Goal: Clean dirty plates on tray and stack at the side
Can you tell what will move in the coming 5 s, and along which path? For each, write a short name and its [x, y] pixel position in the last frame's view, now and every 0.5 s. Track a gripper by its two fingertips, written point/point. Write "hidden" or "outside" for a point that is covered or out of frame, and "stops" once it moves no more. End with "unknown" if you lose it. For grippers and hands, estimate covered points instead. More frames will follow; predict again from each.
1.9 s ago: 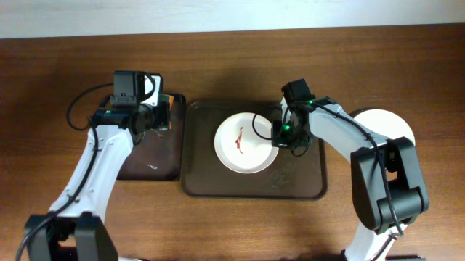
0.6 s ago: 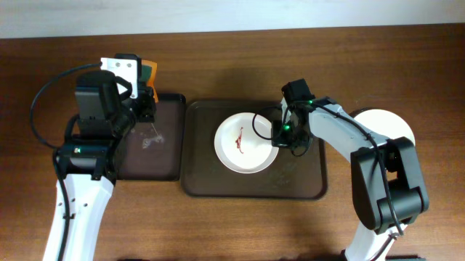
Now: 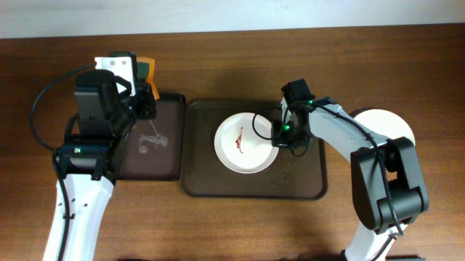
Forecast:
green and orange sponge: [147, 75] [147, 75] [151, 82] [160, 122] [211, 129] [231, 146] [229, 137] [191, 133] [164, 136] [165, 141] [163, 143]
white round plate: [246, 143] [246, 143] [246, 143] [246, 143] [238, 149] stops
robot's left gripper: [144, 85]/[144, 85] [144, 84]/[144, 84] [145, 83]/[145, 83] [163, 127]/[163, 127] [204, 121]/[204, 121] [237, 149]/[237, 149] [225, 139]/[225, 139] [207, 127]/[207, 127] [167, 131]/[167, 131] [160, 130]/[179, 133] [153, 136]/[175, 138]
robot's right gripper: [276, 143]/[276, 144] [276, 143]/[276, 143] [276, 143]/[276, 143] [276, 143]/[276, 143] [265, 148]/[265, 148] stops

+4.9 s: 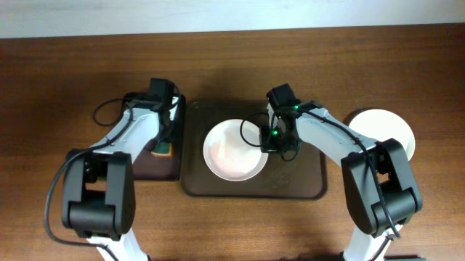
white round plate: [235, 150] [235, 150] [235, 150] [246, 139] [258, 126] [270, 114] [314, 110] [373, 116] [378, 130] [381, 138] [381, 138]
robot's left gripper: [164, 133]/[172, 134] [161, 144]/[176, 145] [157, 142]/[171, 143] [152, 139]/[184, 142] [153, 140]/[185, 142] [153, 140]/[185, 142] [153, 135]/[186, 138] [153, 135]/[186, 137] [153, 135]/[186, 137] [136, 148]/[168, 140] [118, 168]/[157, 164]
robot's right gripper: [265, 149]/[265, 149] [265, 149]/[265, 149] [265, 149]/[265, 149] [270, 145]/[270, 145] [307, 120]/[307, 120] [291, 113]/[291, 113] [339, 114]/[339, 114] [410, 144]/[410, 144] [395, 143]/[407, 154] [298, 129]/[331, 129] [325, 155]/[365, 150]

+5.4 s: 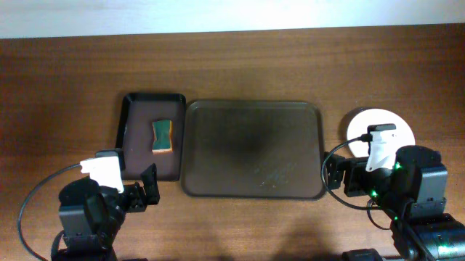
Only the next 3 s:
robot's left gripper: [114, 170]/[154, 167] [114, 170]/[154, 167] [115, 170]/[154, 167] [115, 170]/[154, 167] [114, 175]/[154, 173] [125, 164]/[164, 167] [125, 164]/[164, 167]
robot's right gripper: [326, 154]/[366, 150] [334, 156]/[377, 148] [317, 161]/[354, 155] stops

